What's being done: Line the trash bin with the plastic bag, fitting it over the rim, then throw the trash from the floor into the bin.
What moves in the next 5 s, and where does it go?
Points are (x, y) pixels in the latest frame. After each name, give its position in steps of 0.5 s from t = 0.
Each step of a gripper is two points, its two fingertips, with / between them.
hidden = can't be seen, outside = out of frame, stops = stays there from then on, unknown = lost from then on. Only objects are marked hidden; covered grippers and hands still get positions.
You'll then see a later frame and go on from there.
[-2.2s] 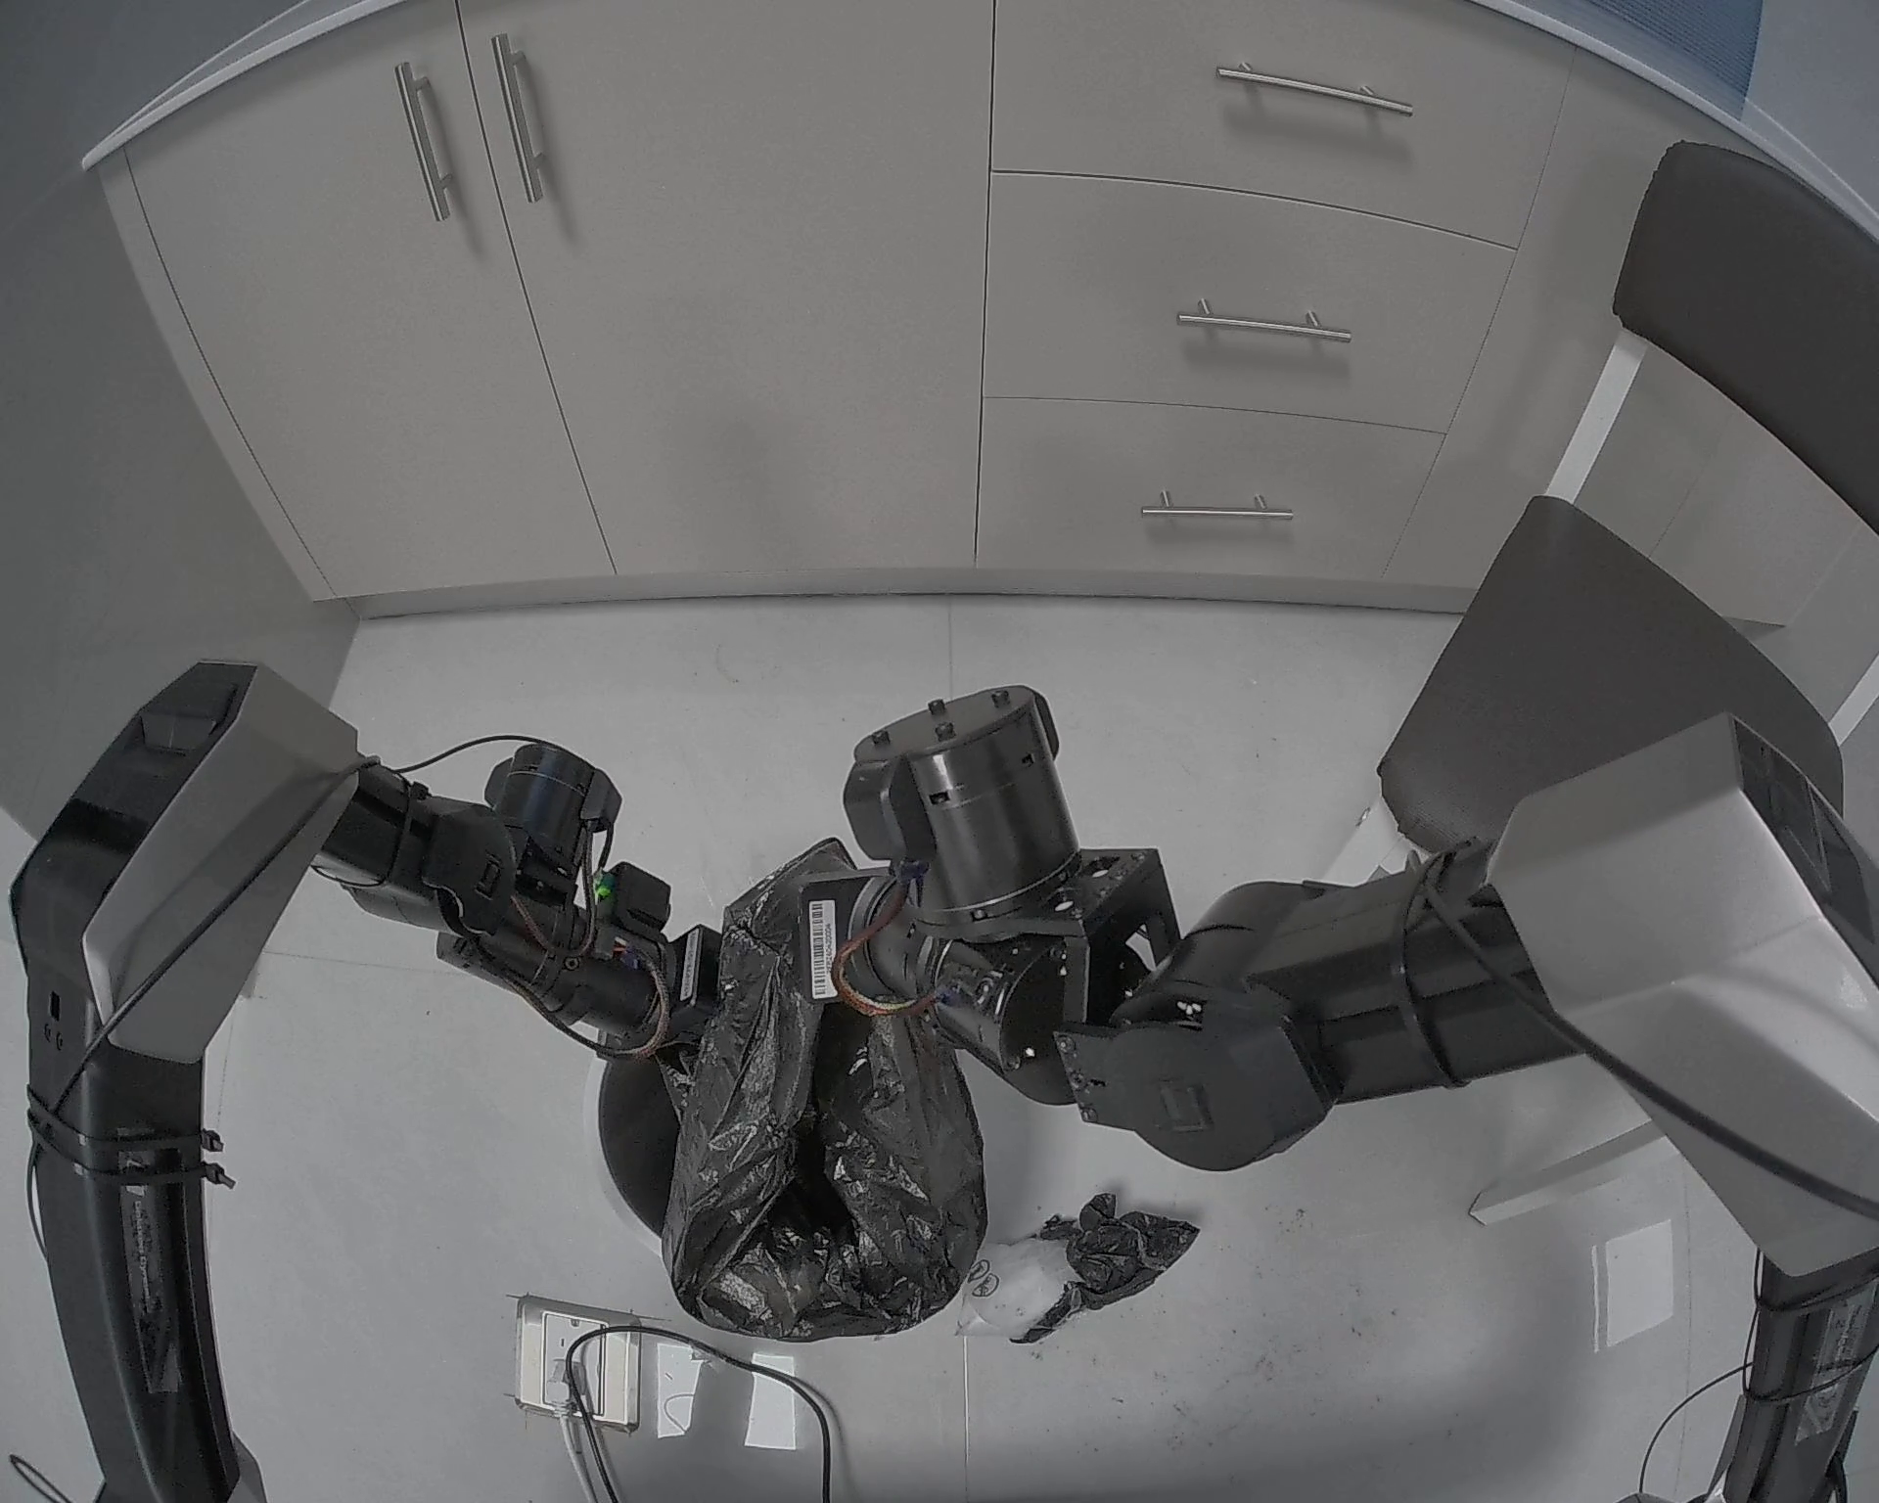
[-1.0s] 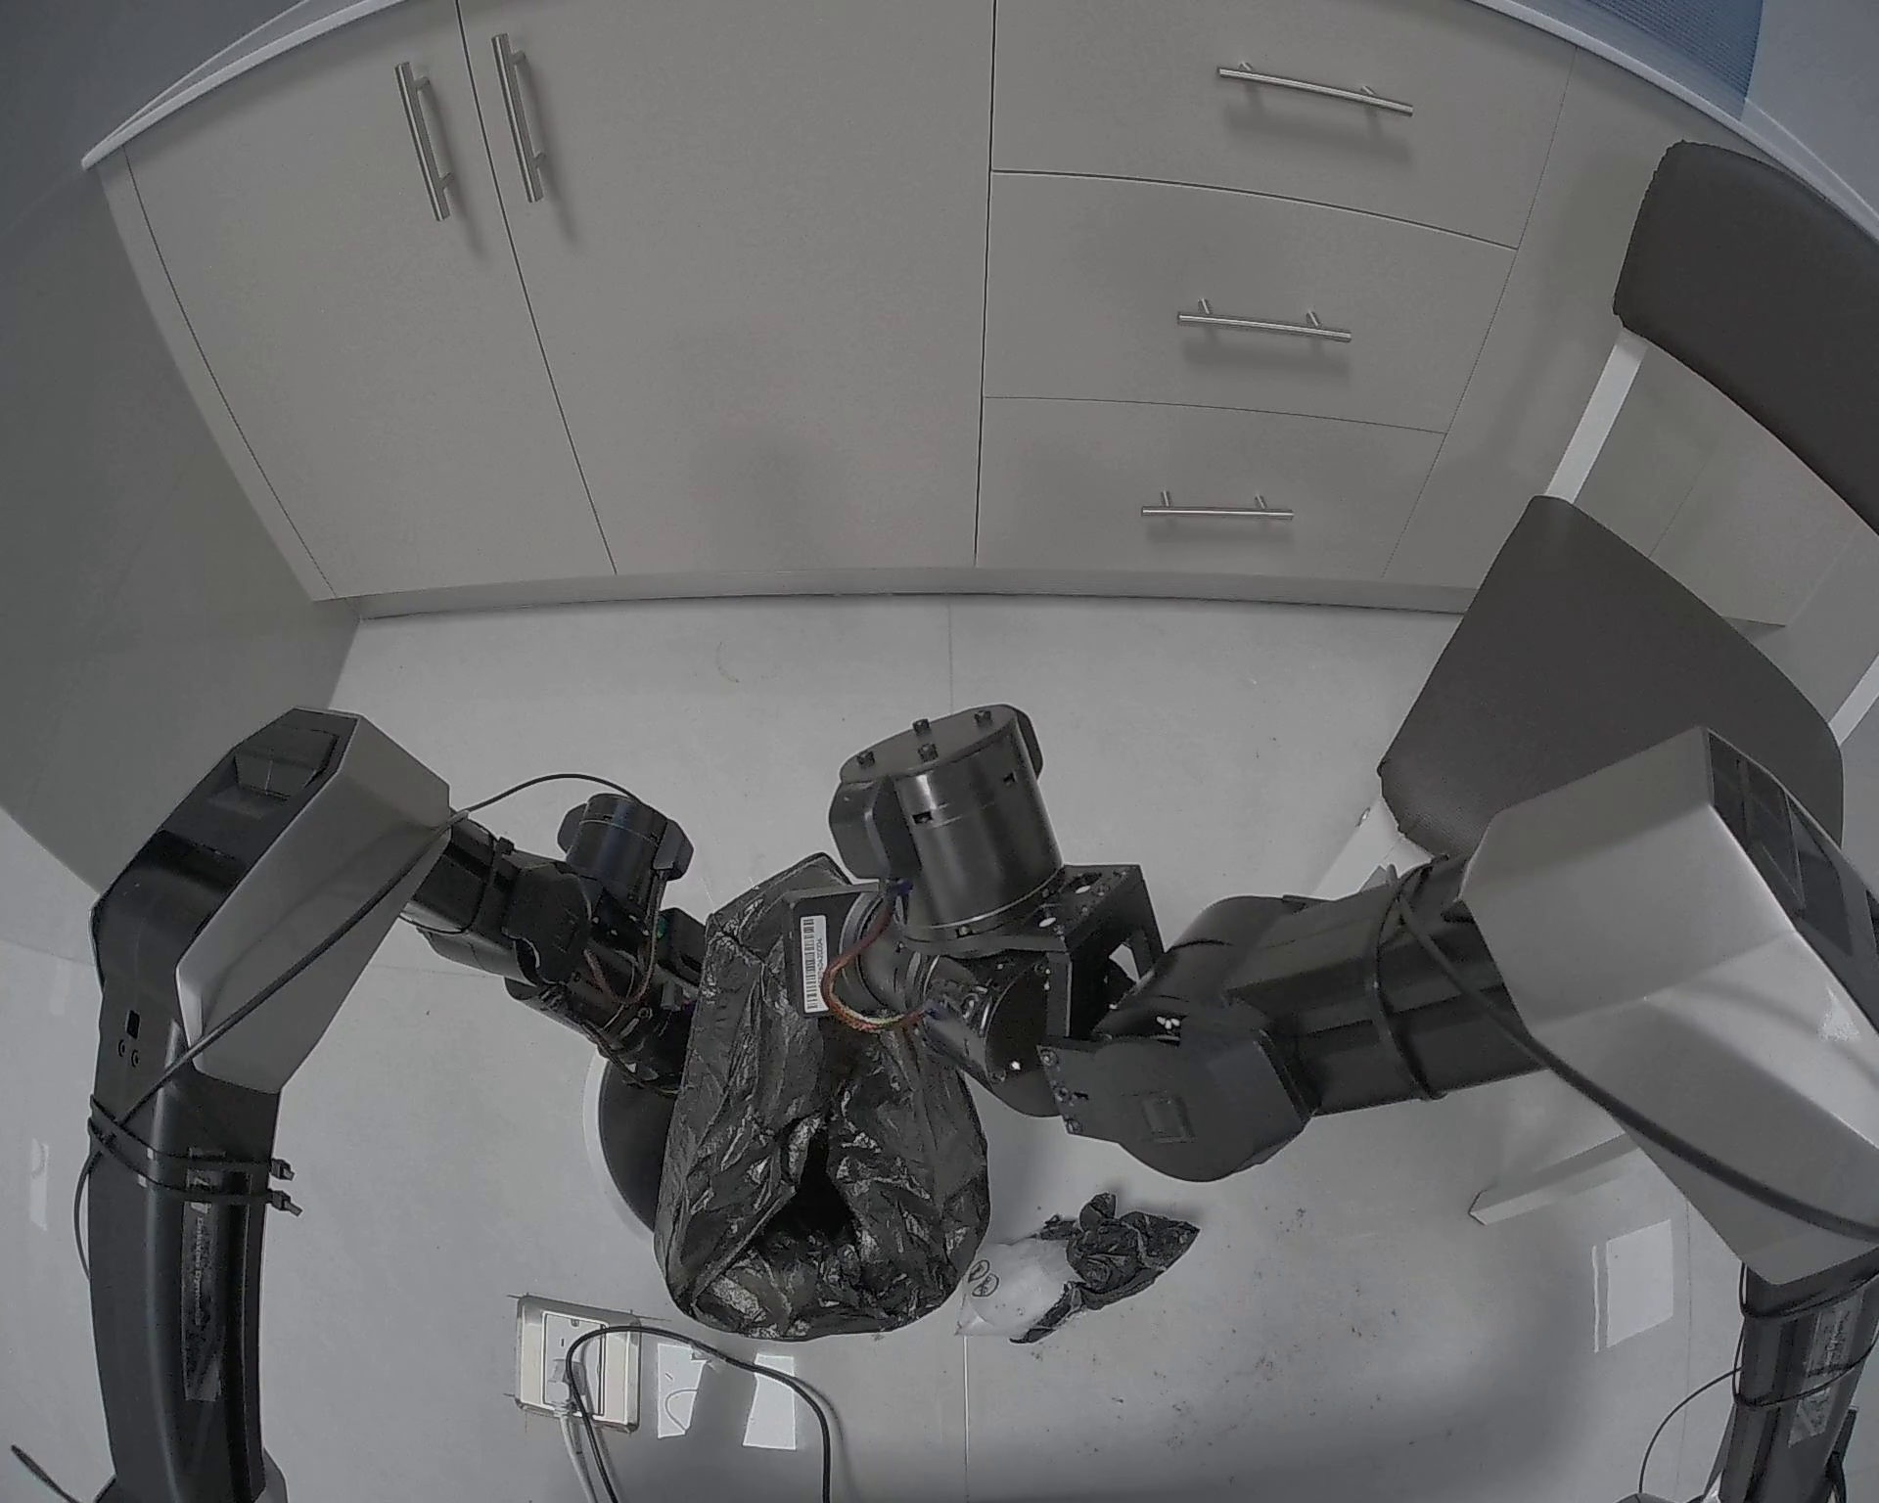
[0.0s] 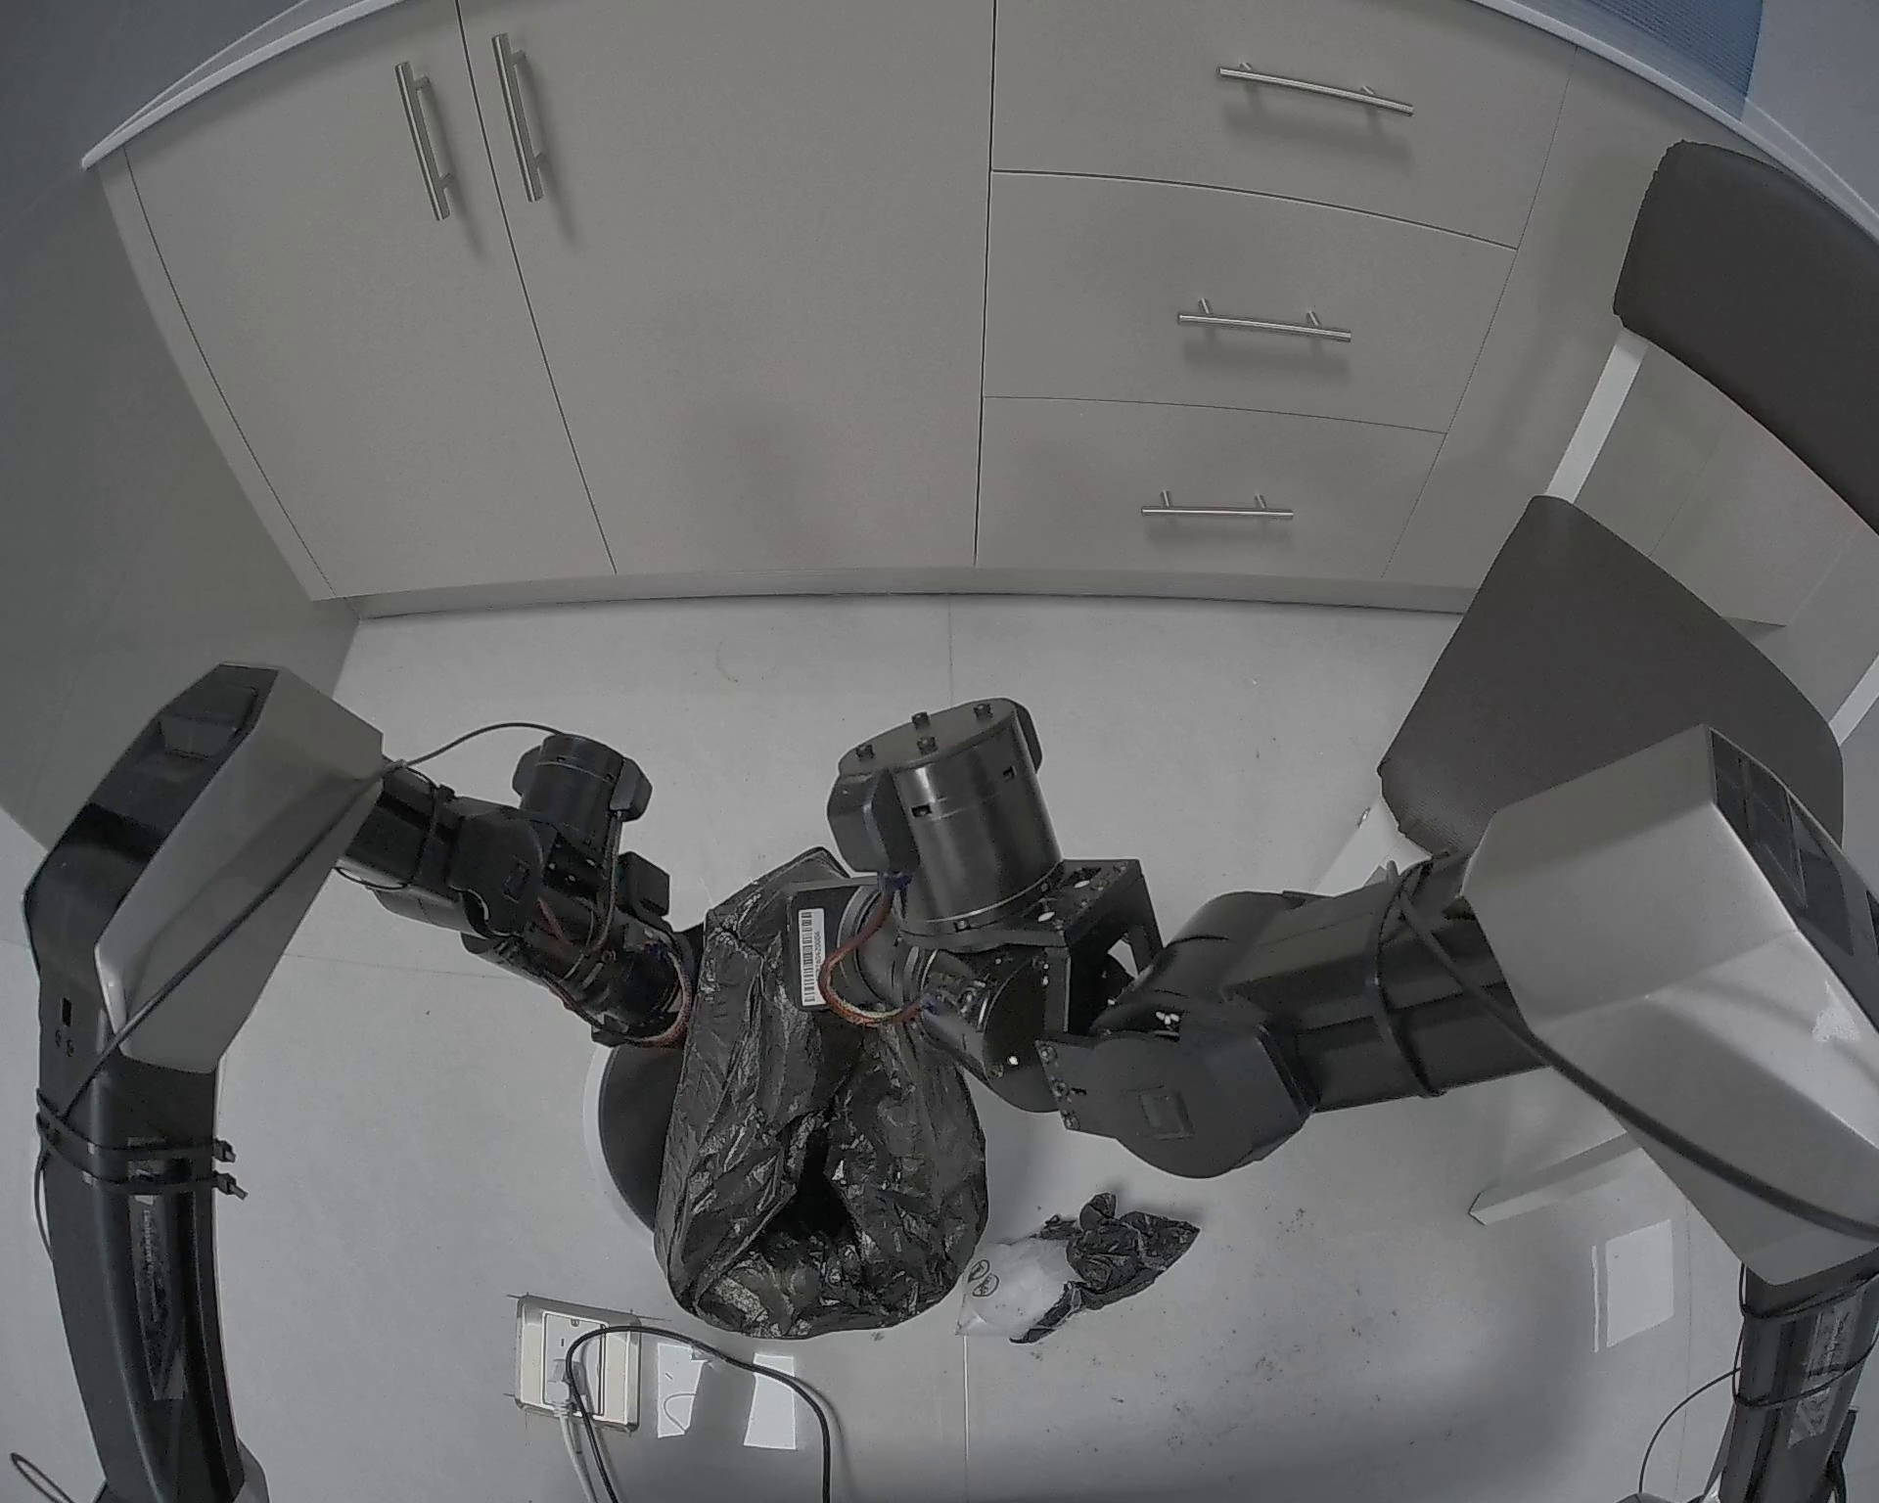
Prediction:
black plastic bag: (816, 1110) (814, 1110) (819, 1107) (830, 1103) (834, 1101) (834, 1099) (834, 1095) (830, 1093) (819, 1089) (790, 1086) (763, 1107)
robot's left gripper: (702, 1041)/(813, 1003) (593, 956)/(705, 905) (567, 886)/(666, 869) (620, 1013)/(695, 1068) (636, 1073)/(703, 1138) (696, 1087)/(761, 1155) (734, 1120)/(799, 1188) (762, 1159)/(768, 1166) (725, 1124)/(728, 1125) (655, 1079)/(658, 1080) (589, 1055)/(593, 1055)

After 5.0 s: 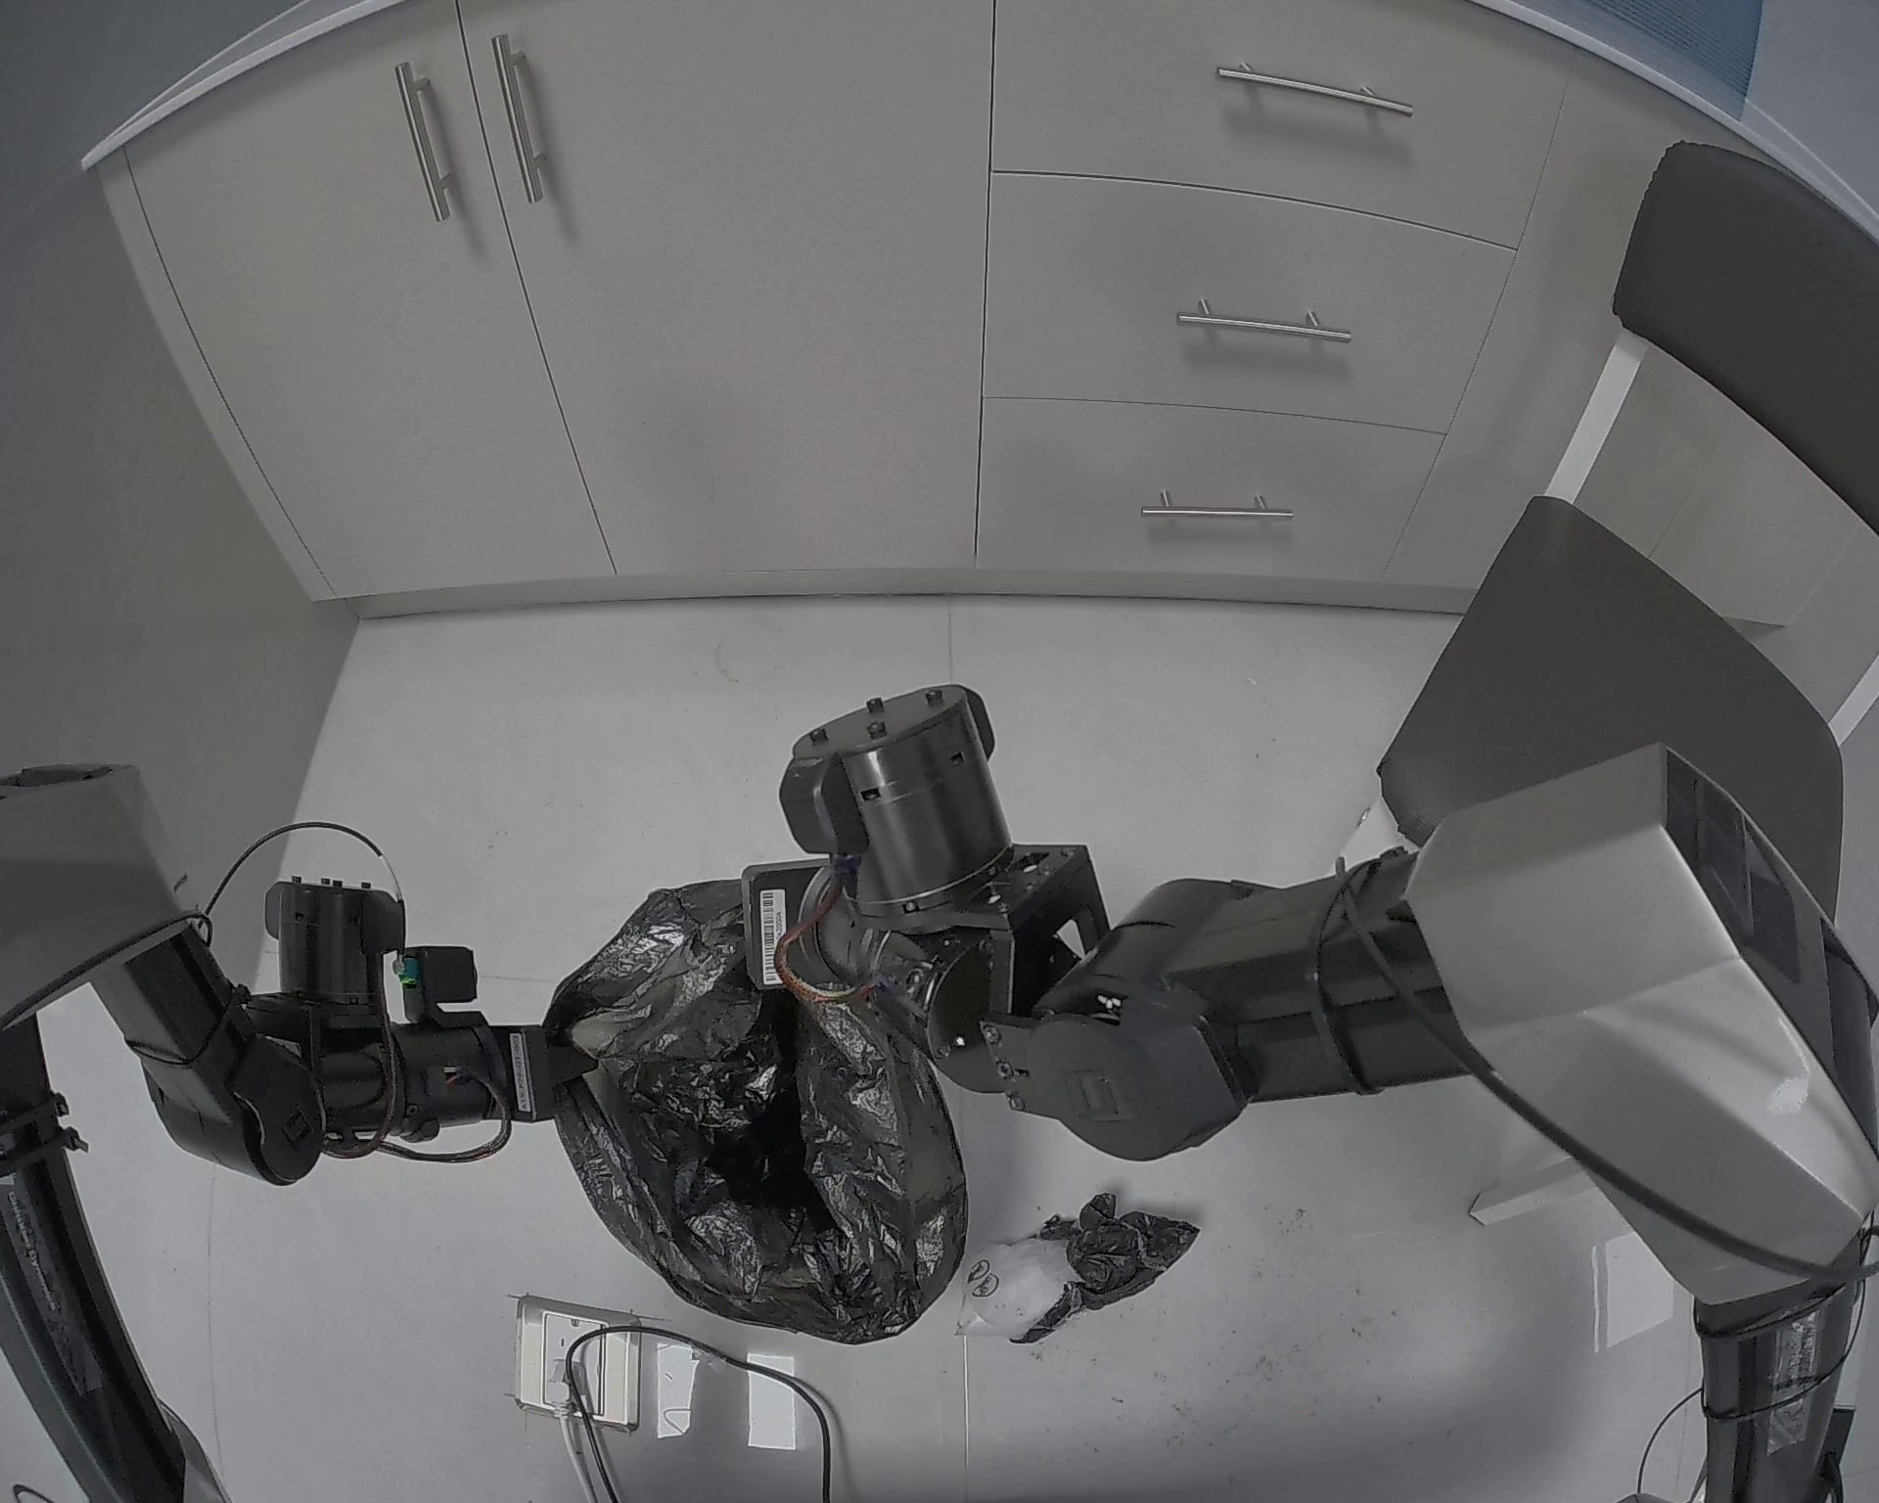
robot's left gripper: (589, 1055)/(593, 1055) (587, 1029)/(592, 1029) (562, 1010)/(566, 1009) (561, 1011)/(566, 1011) (555, 1003)/(559, 1003) (554, 1002)/(559, 1001) (572, 983)/(576, 983) (602, 982)/(606, 982) (607, 981)/(611, 980) (608, 989)/(620, 988) (565, 1006)/(661, 997)
robot's right gripper: (807, 864)/(815, 863) (789, 895)/(797, 894) (705, 973)/(812, 952) (658, 1021)/(829, 984) (749, 995)/(915, 962) (754, 1008)/(915, 974) (793, 955)/(949, 932) (825, 930)/(976, 915) (857, 928)/(1005, 915) stops

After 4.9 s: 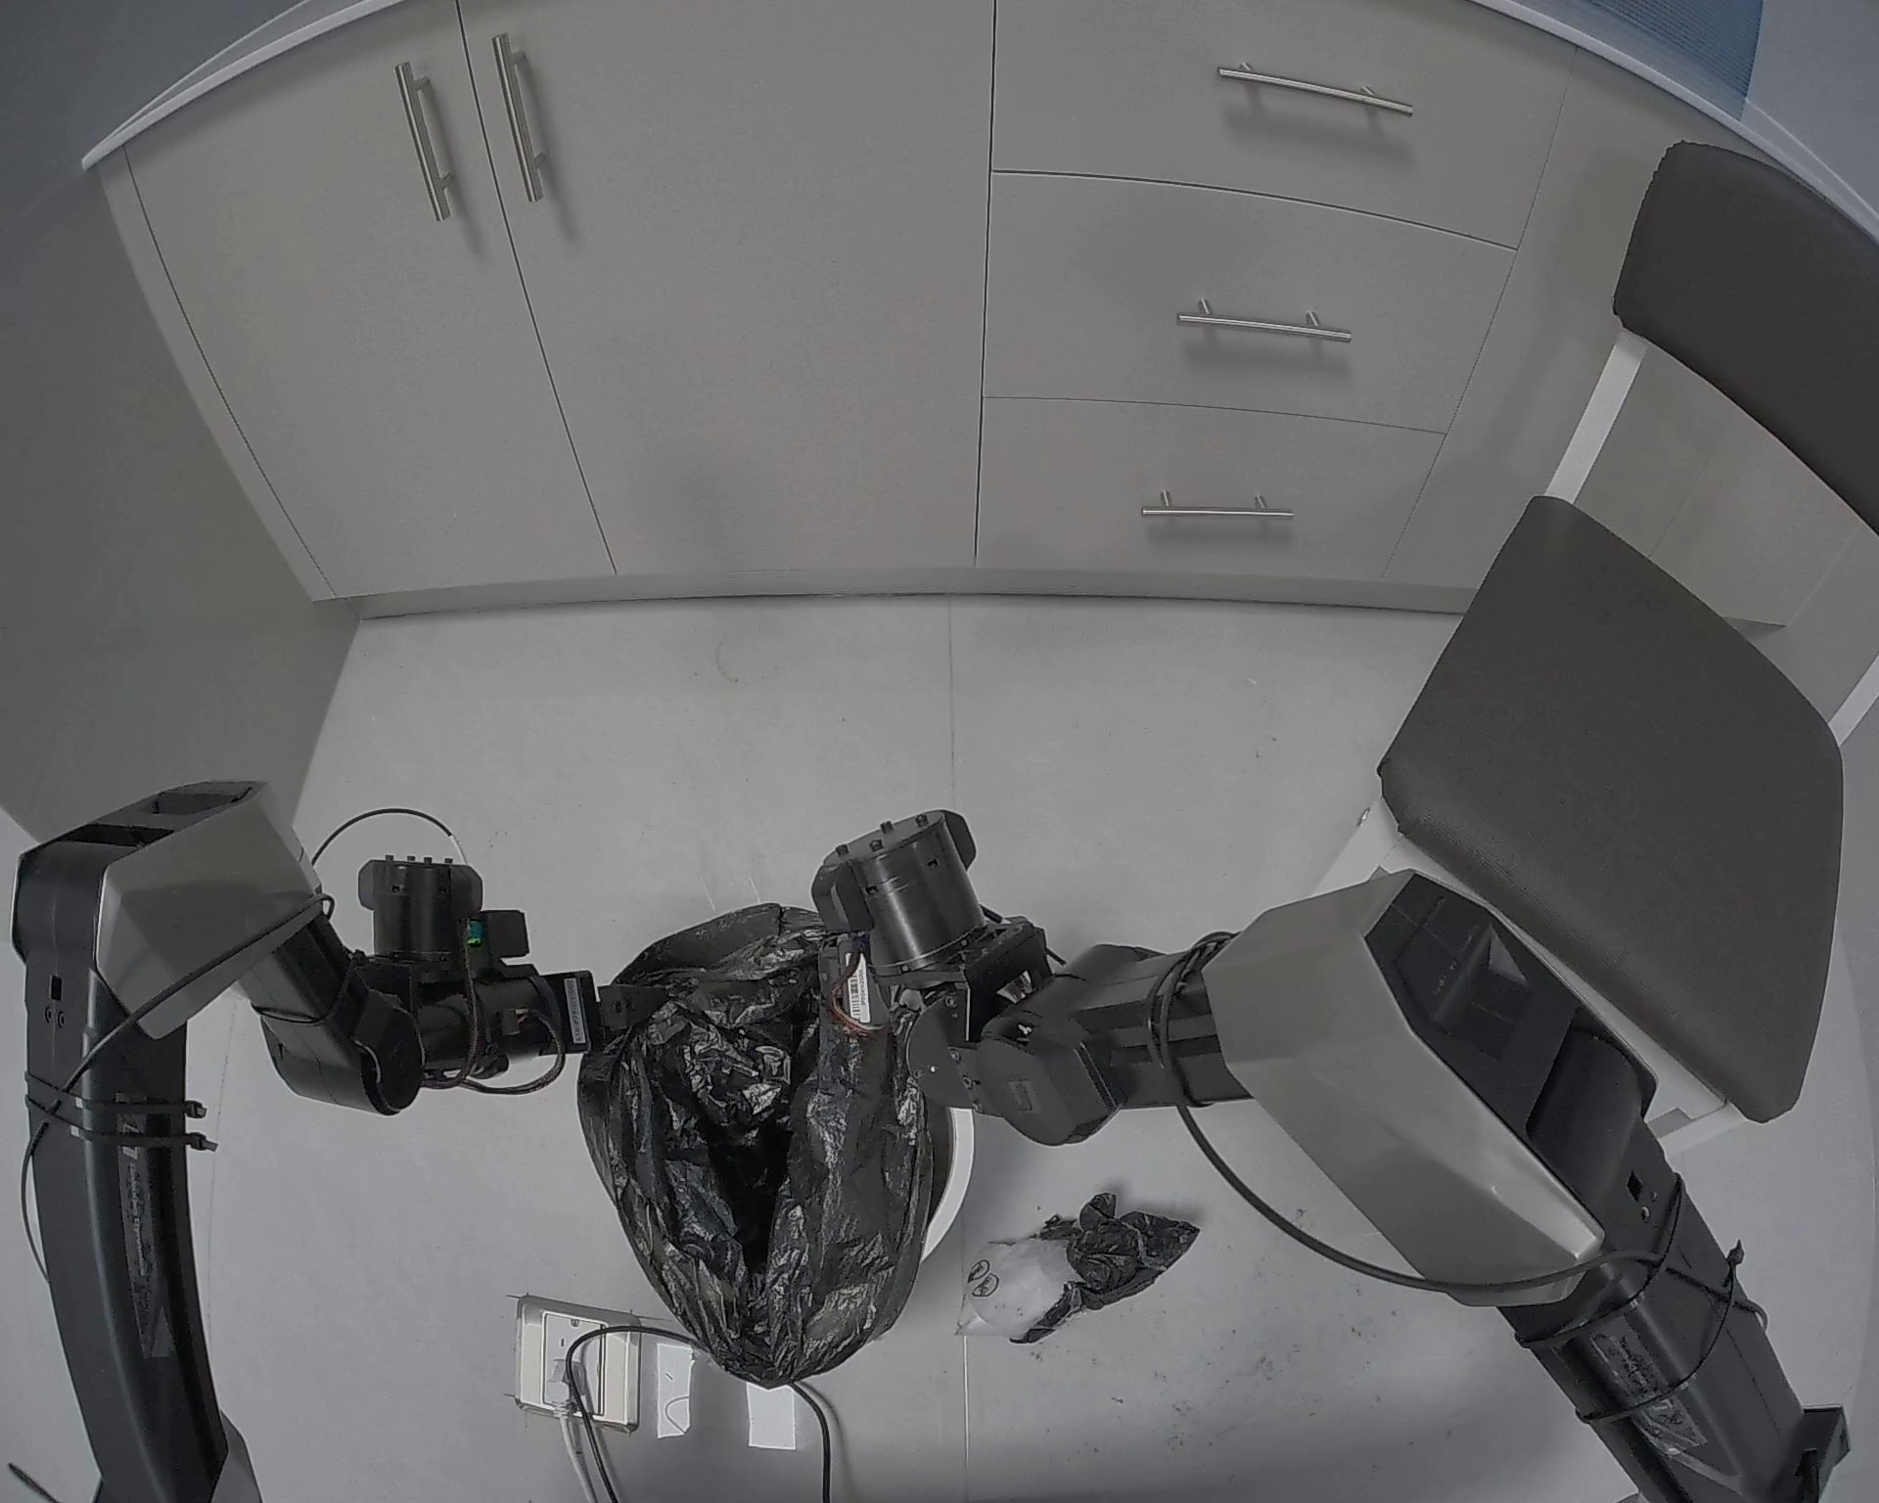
robot's left gripper: (569, 1004)/(665, 996) (539, 1000)/(639, 998) (524, 1005)/(626, 1008) (524, 1006)/(626, 1000) (558, 998)/(663, 982) (607, 1017)/(716, 1011) (605, 1019)/(714, 1014) (597, 1015)/(706, 1008) (594, 1006)/(703, 998) stops
robot's right gripper: (847, 935)/(994, 921) (843, 936)/(991, 922) (843, 935)/(991, 921) (835, 948)/(984, 931) (810, 1029)/(968, 994) (811, 1112)/(964, 1067) (802, 1135)/(952, 1089) (871, 1100)/(879, 1098) (911, 1072)/(919, 1070) (966, 1051)/(974, 1049) (999, 1103)/(1007, 1101)

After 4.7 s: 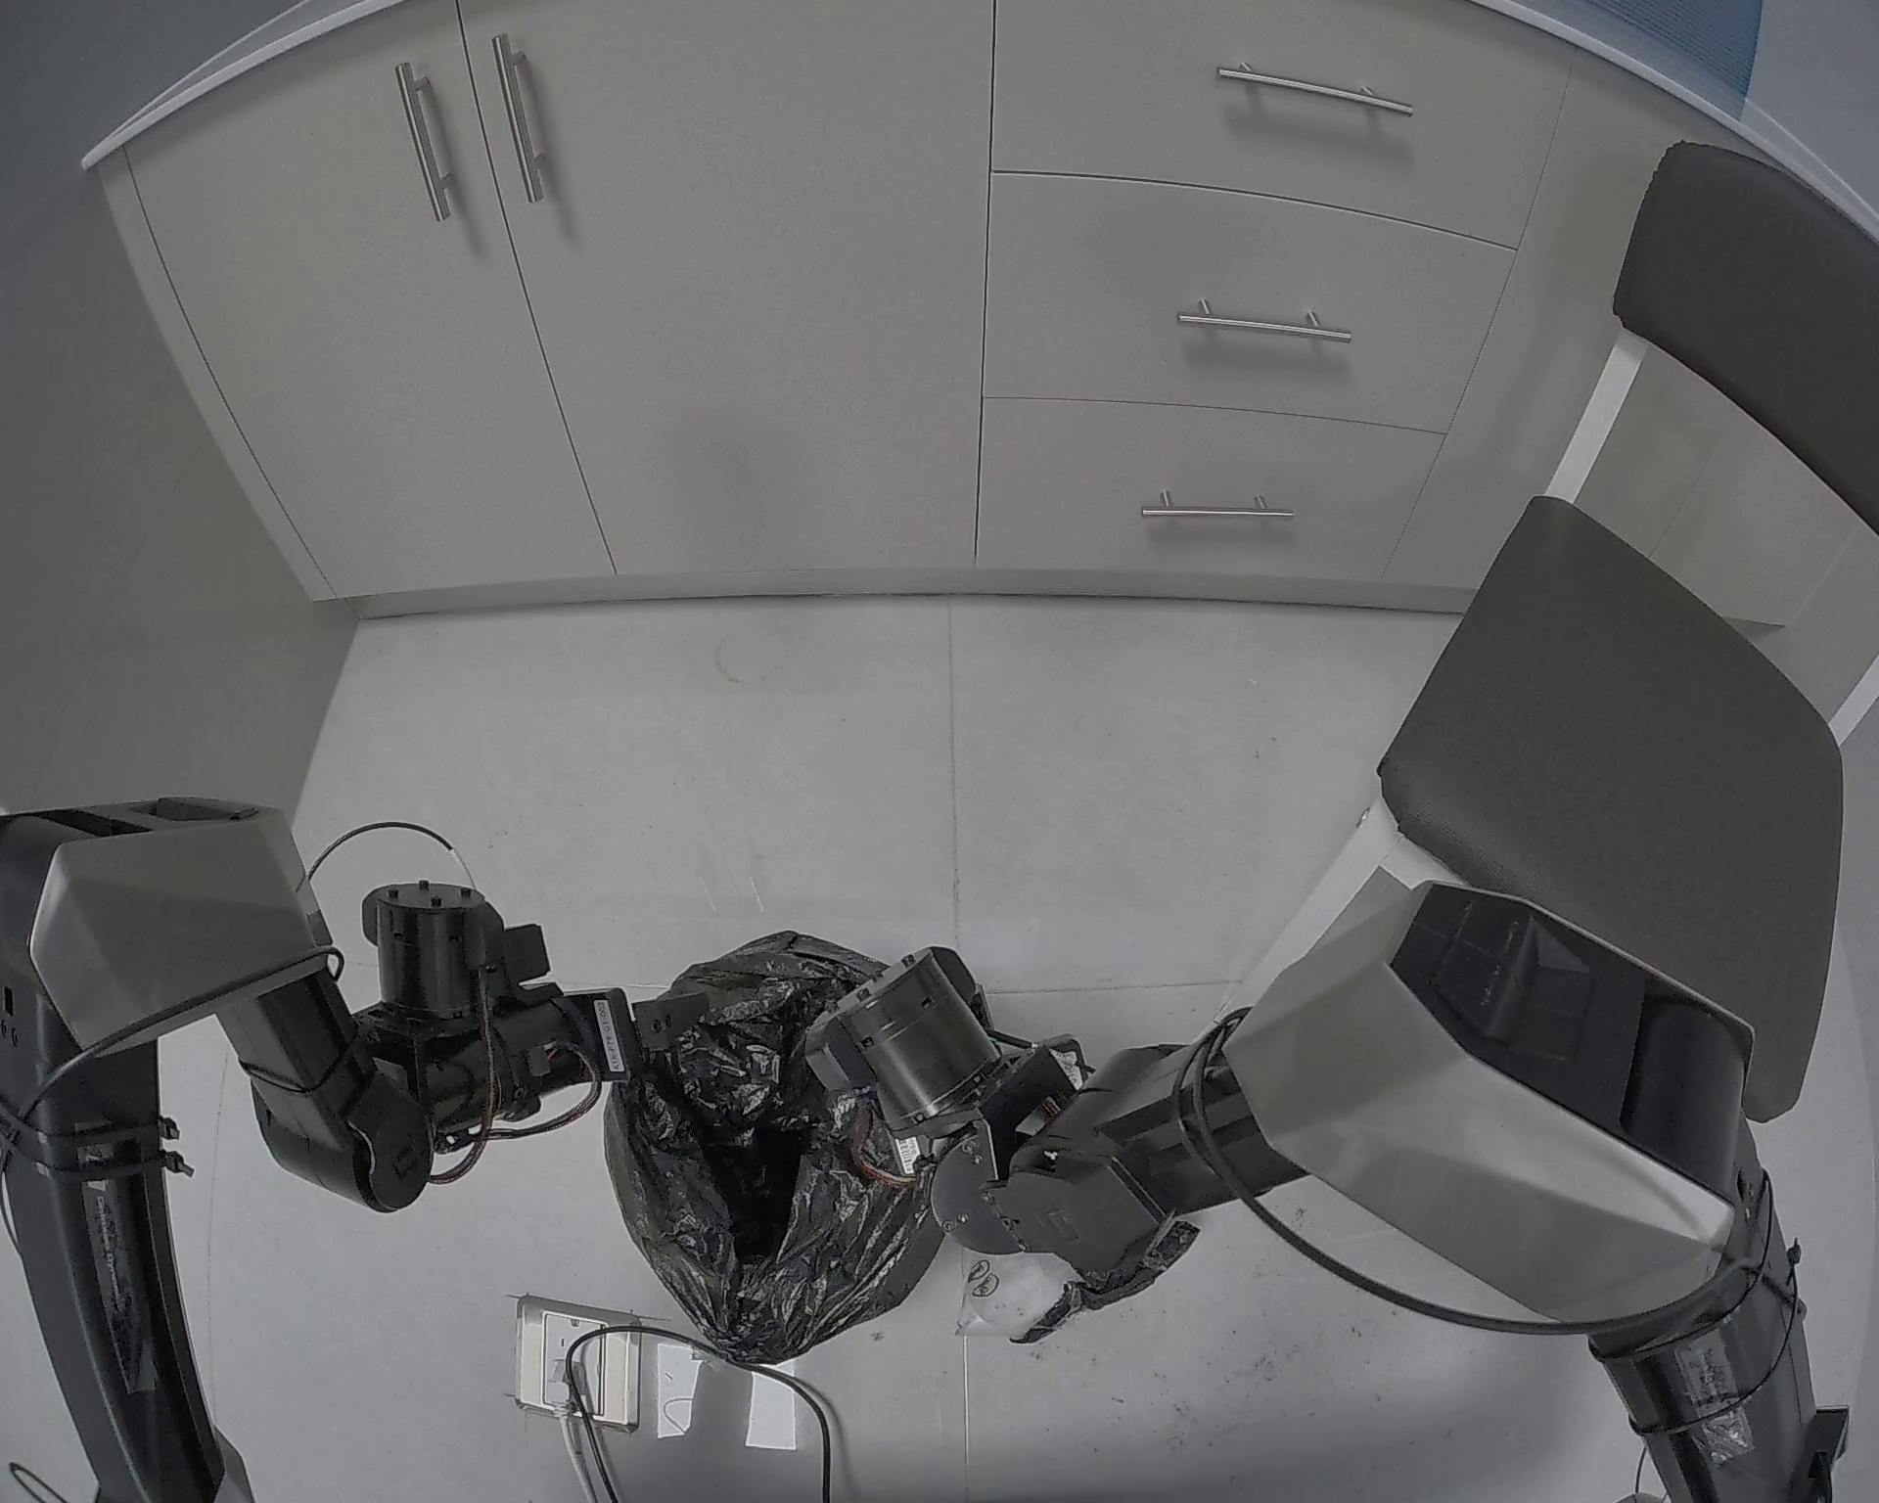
robot's left gripper: (593, 1006)/(702, 997) (579, 1003)/(688, 993) (578, 1000)/(686, 990) (578, 1001)/(686, 991) (578, 998)/(686, 987) (580, 995)/(688, 985) (580, 996)/(688, 986) (580, 995)/(688, 985) (581, 993)/(689, 983) (600, 993)/(710, 991) (612, 1037)/(723, 1079)
robot's right gripper: (976, 1061)/(984, 1059) (1003, 1126)/(1011, 1124) (952, 1106)/(962, 1103) (832, 1091)/(990, 1041) (855, 1066)/(1007, 1022) (893, 1042)/(1043, 1002) (902, 1052)/(1051, 1011) (955, 1068)/(1102, 1023) (973, 1051)/(1119, 1009) stops

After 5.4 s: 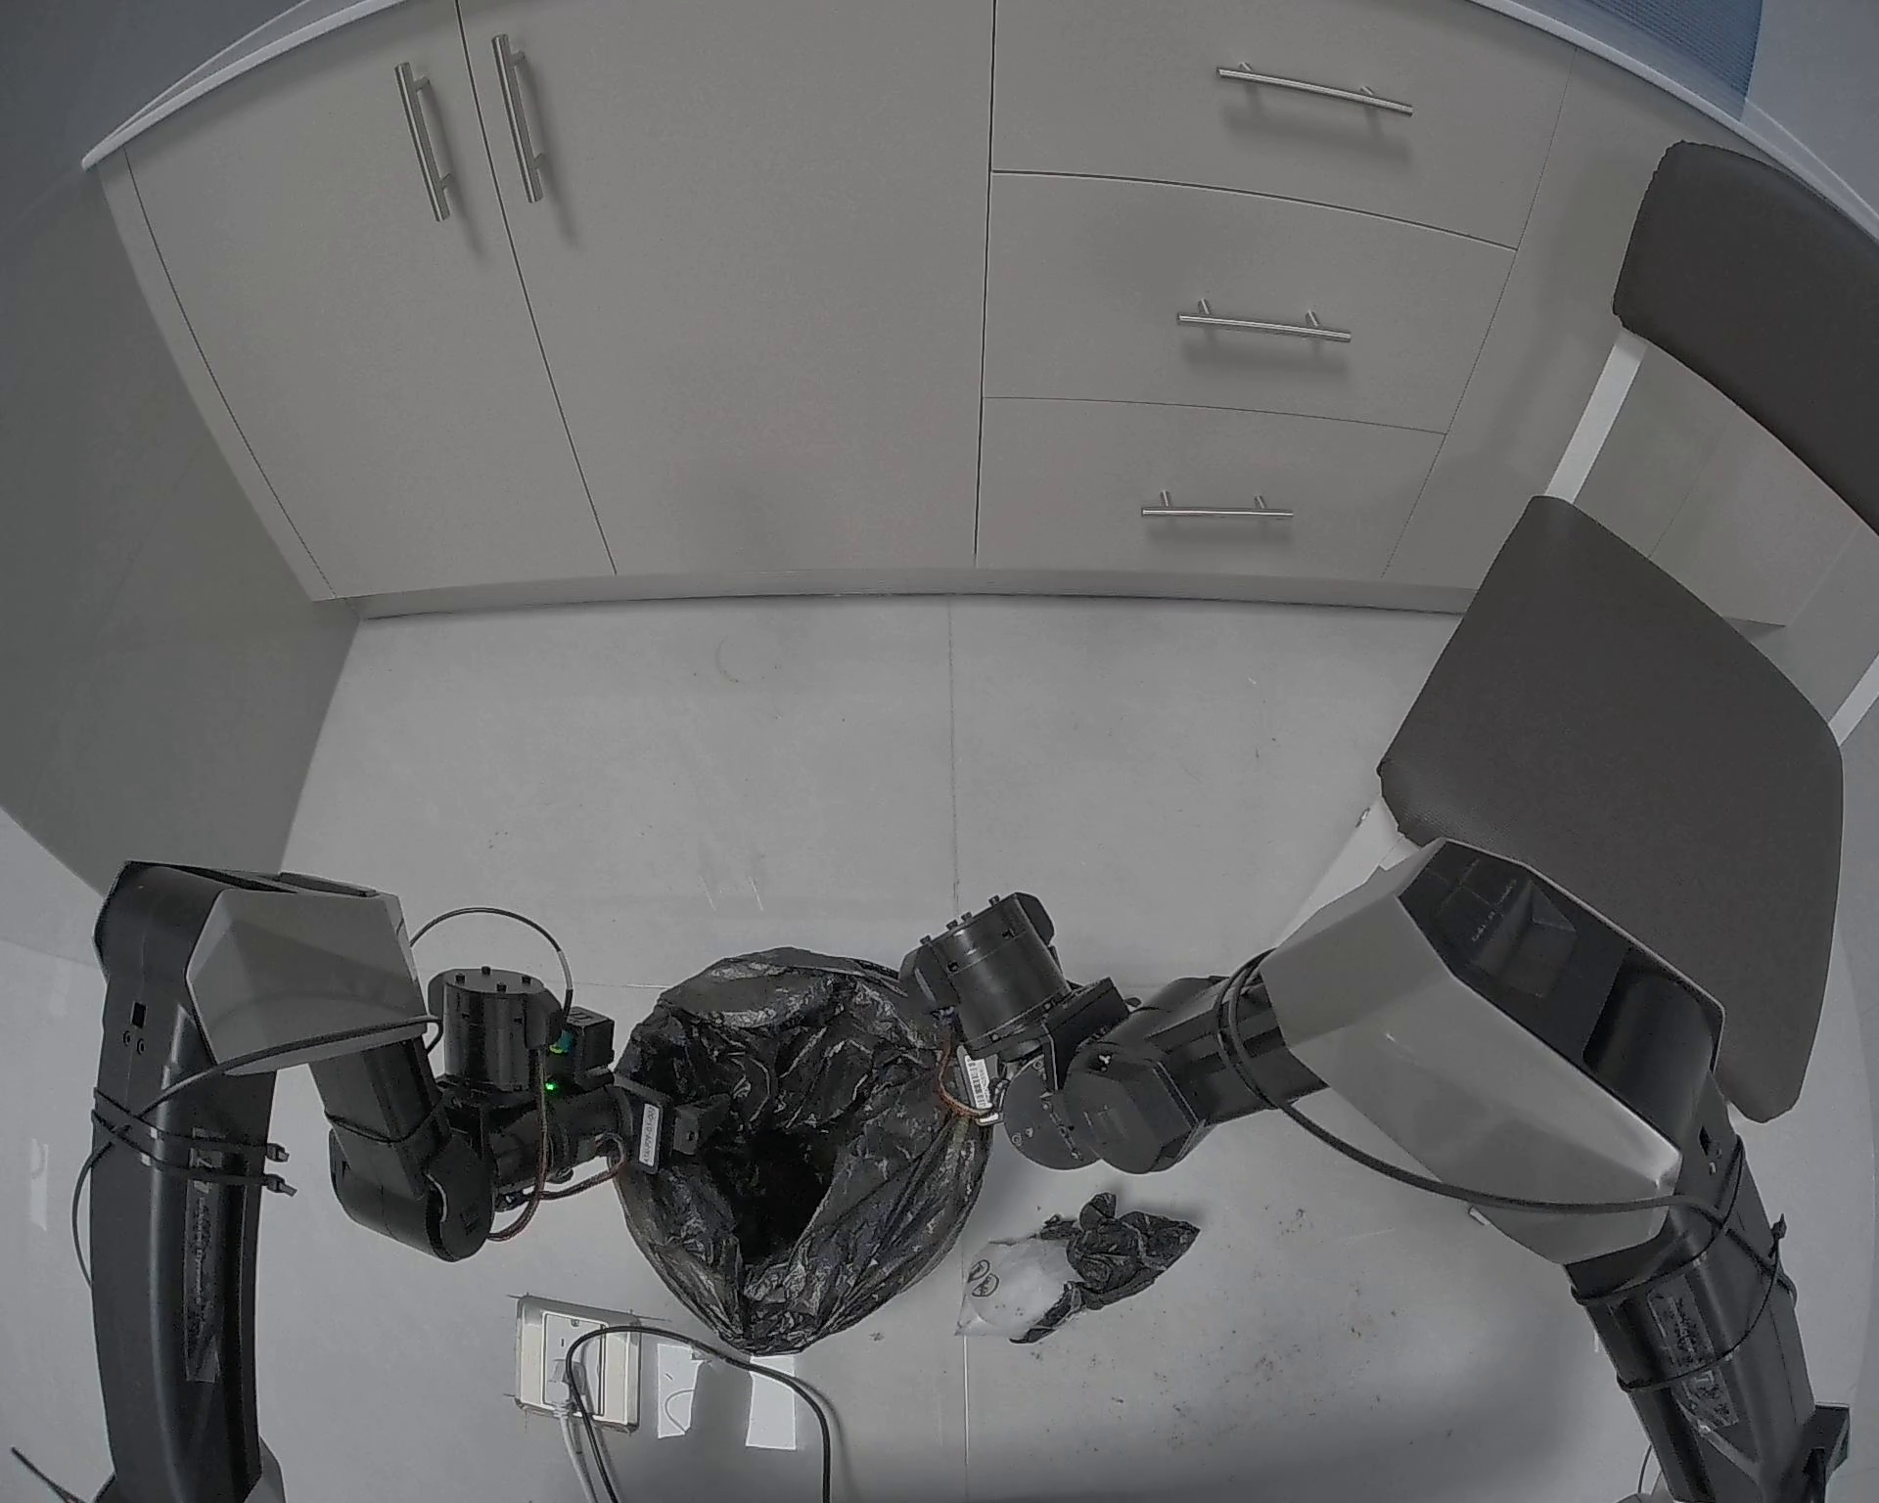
robot's left gripper: (614, 1056)/(724, 1098) (614, 1059)/(724, 1100) (613, 1057)/(723, 1098) (614, 1055)/(724, 1094) (613, 1052)/(724, 1089) (615, 1053)/(725, 1084) (613, 1054)/(724, 1076) (573, 981)/(689, 982) (501, 908)/(619, 898) (420, 861)/(540, 836) (422, 786)/(552, 746)
robot's right gripper: (982, 1049)/(1122, 1012) (993, 1069)/(1127, 1033) (1013, 1066)/(1144, 1033) (989, 1022)/(1130, 988) (895, 1061)/(1047, 1018) (877, 1178)/(1020, 1129) (881, 1197)/(1027, 1155) (835, 1005)/(1015, 983) (1067, 703)/(1238, 729) (1115, 627)/(1284, 631) (1130, 682)/(1288, 678)

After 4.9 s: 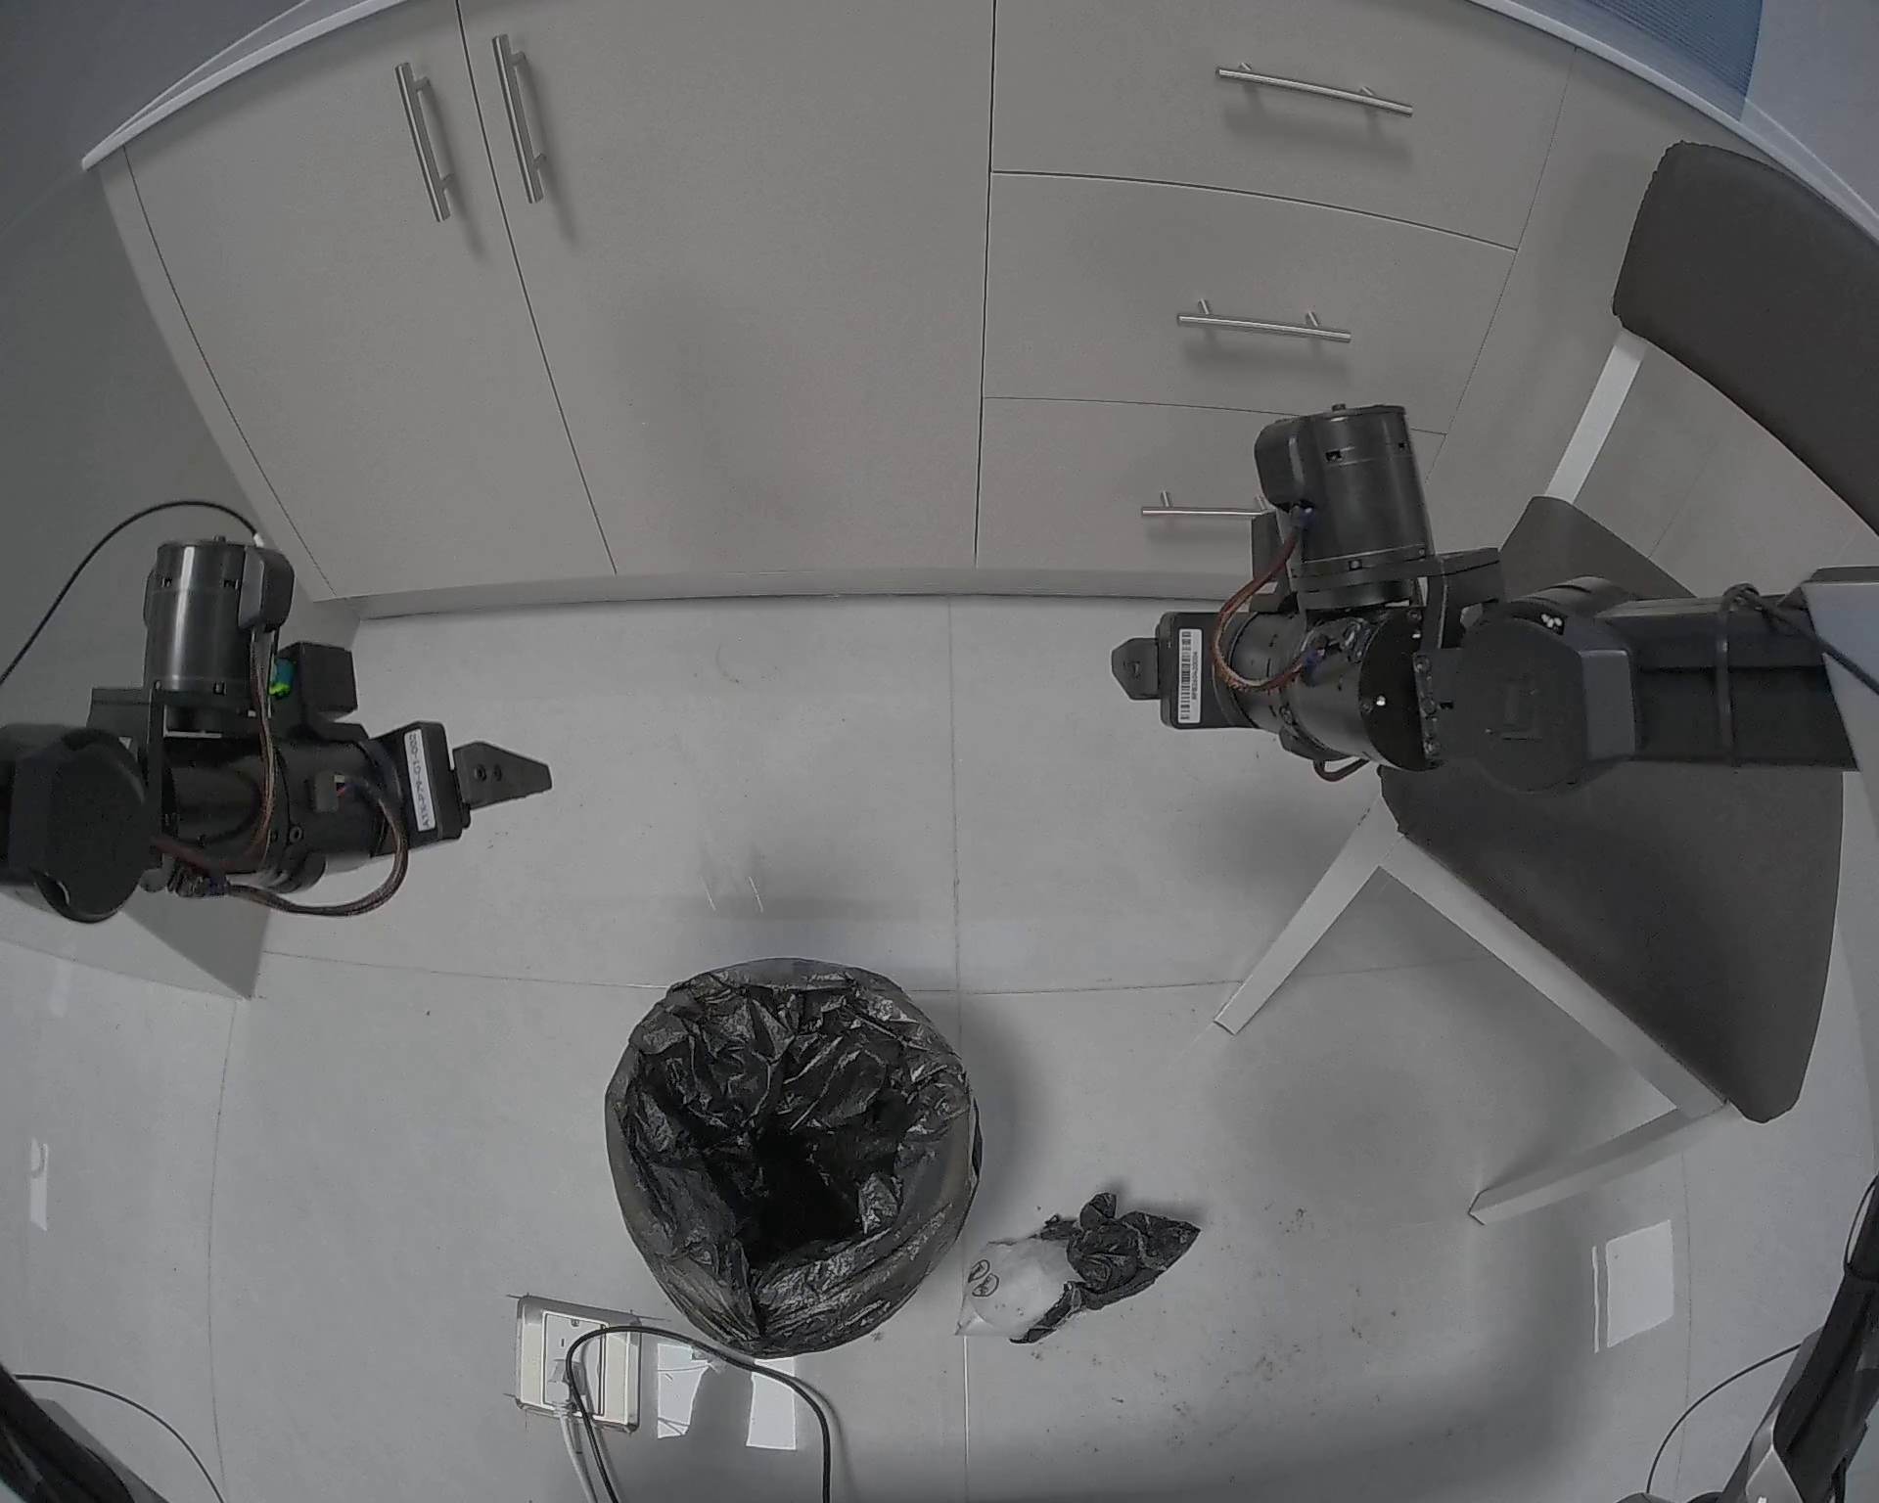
crumpled black and clear plastic trash: (1075, 1268) (1075, 1268) (1075, 1268) (1075, 1268) (1075, 1268) (1075, 1268) (1071, 1266) (1059, 1246) (1048, 1221) (1044, 1208) (1041, 1199)
robot's left gripper: (414, 813)/(543, 775) (426, 782)/(554, 741) (437, 838)/(554, 786) (454, 844)/(566, 783) (456, 828)/(534, 721) (541, 857)/(623, 752) (657, 969)/(769, 889) (676, 909)/(798, 828) (666, 916)/(790, 834) (658, 938)/(786, 859) (648, 946)/(778, 868)
robot's right gripper: (1127, 655)/(1288, 655) (1137, 837)/(1284, 793) (1157, 1034)/(1275, 957) (1246, 1302)/(1332, 1205) (1181, 1356)/(1279, 1284) (1114, 1335)/(1229, 1302) (1065, 1345)/(1177, 1329) (1040, 1280)/(1149, 1269) (1031, 1264)/(1139, 1251) (1064, 1253)/(1096, 1247) (1084, 1248)/(1089, 1247)

